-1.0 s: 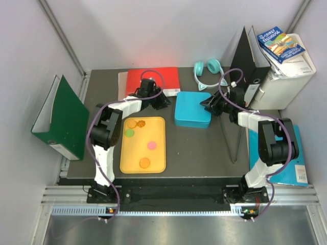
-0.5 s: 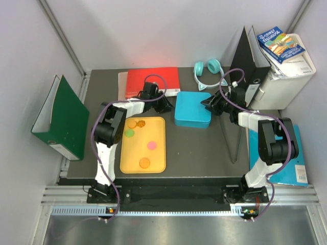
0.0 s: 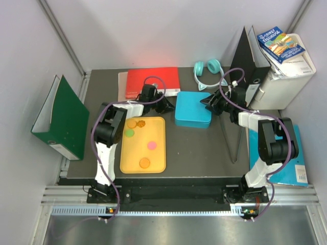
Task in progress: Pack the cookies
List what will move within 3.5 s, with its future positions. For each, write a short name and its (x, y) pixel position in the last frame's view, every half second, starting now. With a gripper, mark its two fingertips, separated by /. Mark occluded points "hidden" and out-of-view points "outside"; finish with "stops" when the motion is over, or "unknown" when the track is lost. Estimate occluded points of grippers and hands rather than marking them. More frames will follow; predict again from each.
robot's left gripper: (173, 110)/(175, 108) (175, 106)/(177, 104) (176, 104)/(178, 103) (177, 103)/(179, 101) (178, 104)/(180, 102) (178, 100)/(180, 98) (168, 99)/(172, 96) (154, 107)/(160, 106)
robot's right gripper: (201, 102)/(206, 108) (201, 102)/(206, 108) (201, 102)/(207, 109) (197, 104)/(202, 110) (197, 109)/(202, 114) (199, 103)/(207, 110) (203, 101)/(215, 106) (202, 111)/(217, 112)

